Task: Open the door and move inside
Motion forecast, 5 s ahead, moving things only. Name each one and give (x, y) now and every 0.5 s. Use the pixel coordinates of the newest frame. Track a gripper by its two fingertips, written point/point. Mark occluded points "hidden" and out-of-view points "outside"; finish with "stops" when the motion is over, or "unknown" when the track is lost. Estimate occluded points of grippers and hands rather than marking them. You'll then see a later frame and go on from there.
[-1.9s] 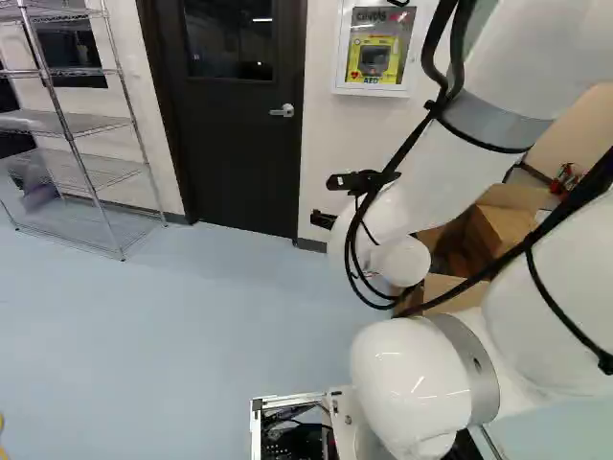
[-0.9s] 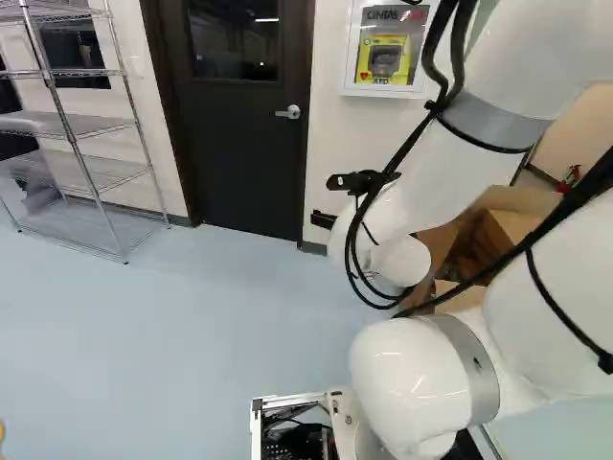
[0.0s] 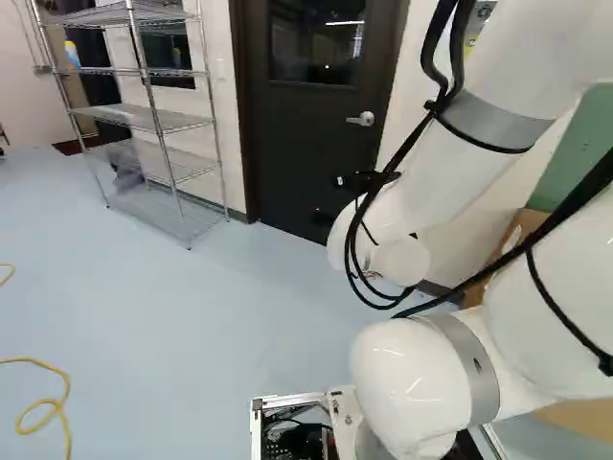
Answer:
dark door with window and lever handle: (310, 107) (335, 111) (329, 117) (308, 122) (286, 127) (261, 134) (236, 141) (228, 147) (231, 149) stops
robot's right gripper: (317, 208)/(359, 206) (317, 208)/(359, 206) (317, 208)/(359, 206) (317, 208)/(359, 206) (317, 208)/(359, 206) (317, 208)/(359, 206) (317, 208)/(359, 206) (317, 208)/(359, 206) (317, 208)/(359, 206) (317, 207)/(358, 205) (316, 196)/(356, 195)

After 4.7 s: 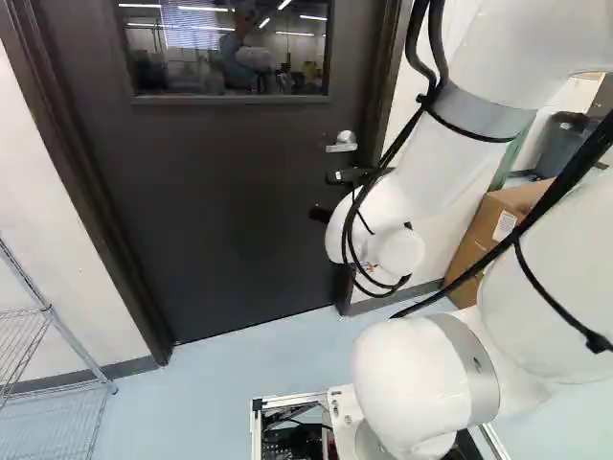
robot's right gripper: (316, 204)/(357, 203) (316, 191)/(356, 189) (315, 177)/(356, 176) (315, 164)/(356, 164) (315, 151)/(356, 151) (312, 138)/(353, 137) (307, 128)/(347, 126) (300, 132)/(339, 129) (290, 141)/(328, 138) (289, 152)/(325, 149) (289, 163)/(324, 159)

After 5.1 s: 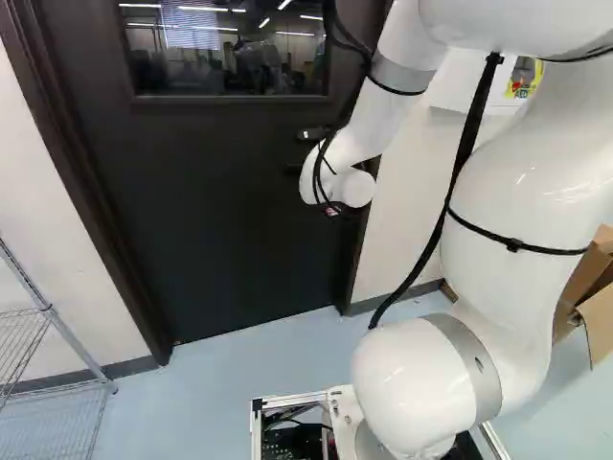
robot's right gripper: (289, 165)/(324, 161) (289, 175)/(324, 171) (290, 178)/(326, 173) (291, 168)/(328, 164) (291, 158)/(329, 153) (292, 146)/(330, 142) (301, 132)/(339, 129) (300, 133)/(337, 130) (300, 144)/(336, 141) (299, 154)/(335, 151) (299, 164)/(334, 161)

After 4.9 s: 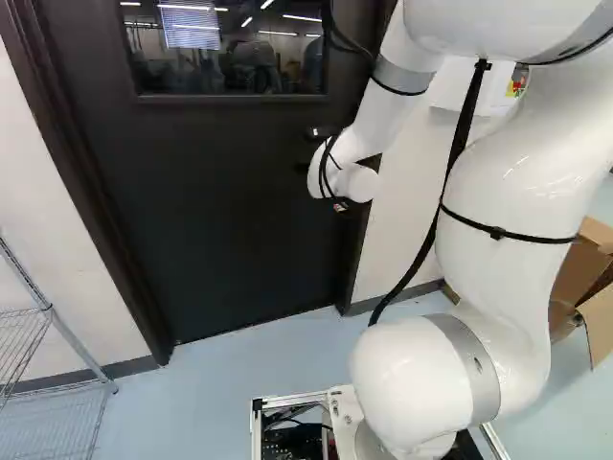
dark door with window and lever handle: (231, 148) (230, 147) (229, 145) (226, 143) (223, 141) (219, 140) (216, 138) stops
robot's right gripper: (299, 162)/(334, 159) (298, 170)/(332, 166) (295, 168)/(326, 164) (289, 164)/(319, 159) (287, 160)/(316, 155) (287, 157)/(314, 152) (286, 154)/(313, 149) (285, 156)/(312, 151) (283, 159)/(311, 154) (274, 161)/(303, 156) (262, 162)/(291, 155)

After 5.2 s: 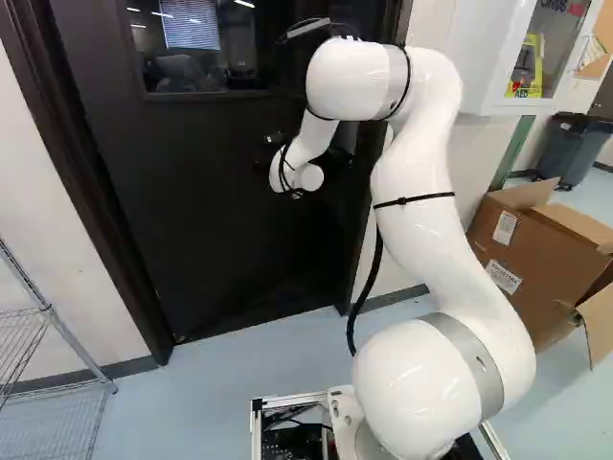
robot's right gripper: (257, 162)/(286, 155) (249, 159)/(277, 152) (243, 156)/(271, 149) (238, 159)/(266, 152) (239, 163)/(268, 155) (247, 166)/(277, 158) (256, 169)/(287, 162) (266, 173)/(298, 166) (276, 177)/(309, 170) (286, 182)/(320, 175) (297, 186)/(333, 180)

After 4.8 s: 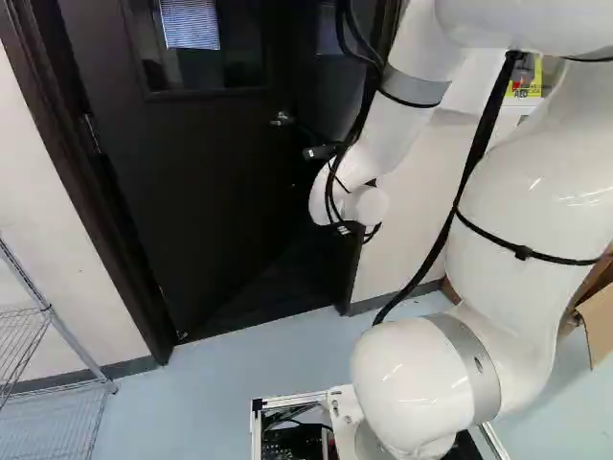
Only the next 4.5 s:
dark door with window and lever handle: (202, 134) (202, 134) (202, 134) (203, 134) (205, 135) (207, 137) (211, 141) (203, 152) (191, 165) (180, 177)
robot's right gripper: (292, 184)/(328, 178) (304, 190)/(341, 184) (316, 195)/(355, 190) stops

